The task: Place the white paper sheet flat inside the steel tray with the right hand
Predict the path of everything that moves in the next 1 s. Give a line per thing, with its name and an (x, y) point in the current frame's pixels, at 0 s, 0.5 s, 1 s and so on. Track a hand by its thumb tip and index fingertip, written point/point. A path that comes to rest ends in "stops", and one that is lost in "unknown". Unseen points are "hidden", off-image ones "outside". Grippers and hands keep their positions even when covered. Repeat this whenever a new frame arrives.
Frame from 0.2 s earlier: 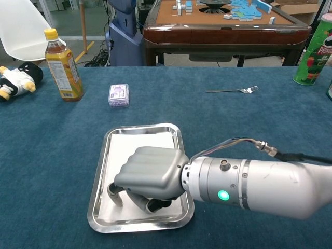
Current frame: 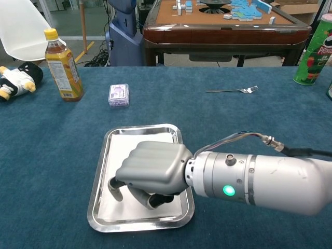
five-fingered robot hand: (129, 186)/(120, 200) (150, 156)/(132, 171) (229, 155)/(197, 120)

